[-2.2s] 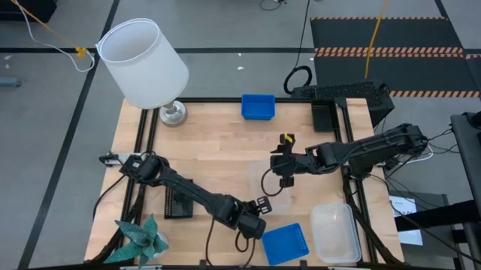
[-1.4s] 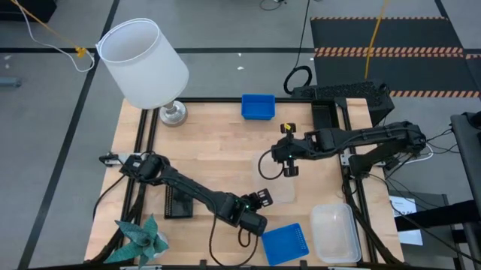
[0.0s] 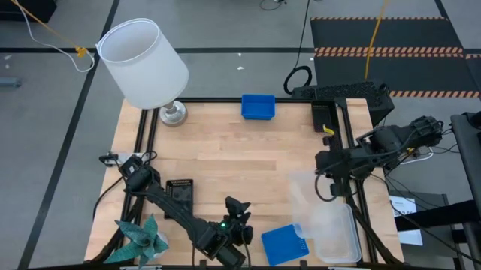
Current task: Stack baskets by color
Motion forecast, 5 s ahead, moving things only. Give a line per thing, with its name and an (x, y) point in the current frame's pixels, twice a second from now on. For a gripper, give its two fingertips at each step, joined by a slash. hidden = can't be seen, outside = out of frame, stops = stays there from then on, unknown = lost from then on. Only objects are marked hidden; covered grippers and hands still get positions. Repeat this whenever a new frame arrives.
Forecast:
clear plastic container: (311, 205) (329, 221) (343, 233) (343, 235) (343, 235) (342, 234) (341, 232) (339, 229) stops
robot's left gripper: (250, 203)/(250, 212) (249, 203)/(250, 212) (250, 202)/(250, 212) (250, 202)/(250, 212) (250, 202)/(250, 212) (250, 202)/(250, 212) (250, 202)/(250, 212) (250, 202)/(250, 212) (250, 202)/(251, 212) (257, 212)/(257, 222) (266, 236)/(261, 246)
robot's right gripper: (314, 173)/(314, 173) (335, 192)/(335, 192) (343, 201)/(343, 201) (345, 204)/(345, 203) (344, 202)/(344, 202) (340, 202)/(340, 202) (342, 201)/(342, 201) (340, 199)/(340, 199) (342, 201)/(342, 198) (337, 194)/(336, 189) (317, 184)/(317, 179)

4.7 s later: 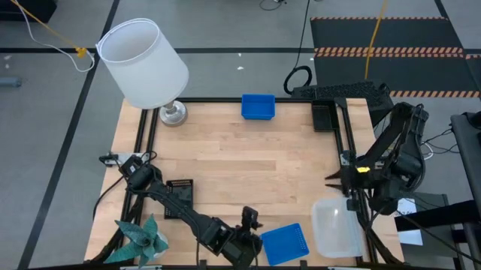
blue basket: (285, 244) (285, 244) (285, 244) (285, 244) (280, 232) (274, 214) (271, 206) (268, 199) (266, 190) (267, 172) (268, 156)
robot's left gripper: (263, 225)/(260, 236) (270, 239)/(264, 249) (270, 243)/(264, 251) (268, 245)/(263, 251) (267, 241)/(267, 242) (254, 219)/(254, 219) (248, 207)/(247, 207) (247, 204)/(247, 204) (249, 199)/(248, 201) (248, 185)/(245, 195) (258, 175)/(259, 184)
robot's right gripper: (326, 185)/(326, 180) (311, 183)/(311, 178) (306, 180)/(306, 175) (301, 179)/(301, 174) (301, 179)/(301, 174) (293, 189)/(293, 184) (288, 211)/(285, 203) (280, 204)/(276, 195) (280, 198)/(280, 198) (281, 183)/(280, 183) (277, 166)/(277, 166)

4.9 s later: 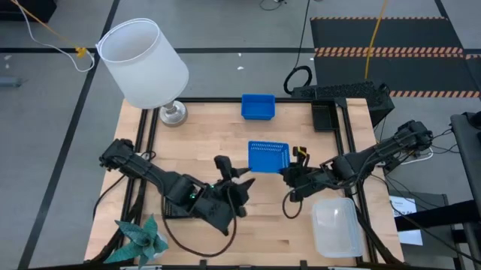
blue basket: (268, 157) (267, 155) (266, 150) (265, 143) (265, 137) (265, 126) (265, 112) (265, 99) (263, 97) (260, 94) (259, 92)
robot's left gripper: (252, 167)/(255, 177) (262, 169)/(262, 181) (264, 164)/(264, 172) (263, 167)/(263, 168) (263, 158)/(263, 159) (264, 126)/(264, 127) (267, 115)/(267, 115) (263, 109)/(263, 110) (259, 108)/(259, 109) (256, 108)/(256, 109) (256, 102)/(256, 102)
robot's right gripper: (278, 171)/(278, 170) (276, 168)/(276, 167) (274, 168)/(274, 167) (274, 168)/(274, 168) (280, 177)/(281, 165) (298, 170)/(299, 158) stops

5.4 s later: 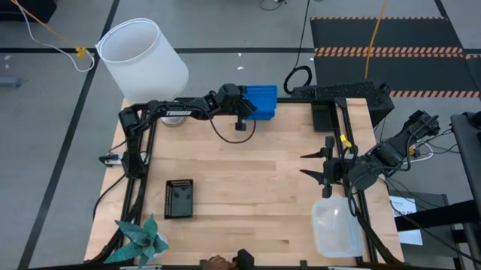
robot's left gripper: (256, 109)/(256, 109) (256, 109)/(256, 110) (255, 110)/(255, 111) (253, 111)/(253, 112) (252, 109)/(252, 111) (251, 109)/(251, 111) (251, 105)/(252, 112) (251, 105)/(252, 111) (246, 122)/(247, 129) (224, 176)/(223, 184) (205, 197)/(205, 205)

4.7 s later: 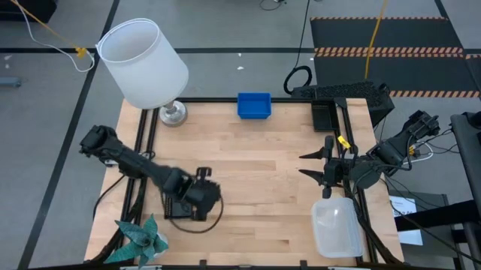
black basket: (179, 199) (179, 199) (179, 199) (178, 199) (182, 194) (198, 177) (214, 160) (216, 159) (216, 160) (217, 157) (231, 143)
robot's left gripper: (215, 191)/(214, 199) (198, 201)/(199, 209) (188, 212)/(189, 220) (187, 212)/(188, 219) (187, 211)/(188, 218) (207, 201)/(207, 201) (227, 171)/(227, 172) (220, 174)/(222, 182) (210, 175)/(211, 182) (216, 175)/(216, 176) (236, 158)/(236, 158)
robot's right gripper: (299, 169)/(300, 157) (299, 169)/(300, 157) (297, 170)/(298, 159) (297, 170)/(298, 159) (297, 170)/(298, 159) (297, 169)/(298, 157) (286, 164)/(288, 152) (281, 161)/(282, 150) (280, 166)/(281, 155) (279, 166)/(280, 154) (266, 162)/(268, 151)

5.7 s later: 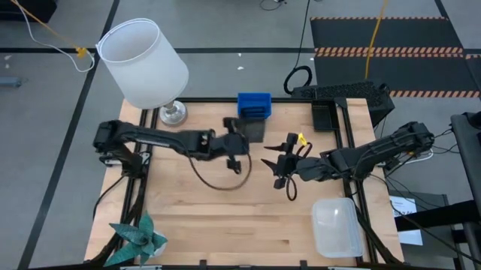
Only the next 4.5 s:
black basket: (251, 124) (259, 124) (265, 124) (266, 124) (267, 125) (265, 127) (264, 128) (266, 128) (268, 129) (286, 122)
robot's left gripper: (247, 138)/(247, 138) (258, 140)/(258, 141) (259, 143)/(259, 143) (262, 146)/(262, 146) (264, 148)/(264, 152) (260, 140)/(260, 149) (259, 146)/(259, 146) (261, 147)/(261, 147) (263, 148)/(263, 149) (259, 143)/(260, 155)
robot's right gripper: (261, 157)/(264, 146) (266, 151)/(269, 141) (266, 147)/(268, 141) (268, 144)/(268, 142) (269, 143)/(269, 143) (268, 147)/(268, 147) (268, 148)/(268, 147) (267, 151)/(267, 145) (269, 146)/(269, 145) (284, 140)/(284, 140)

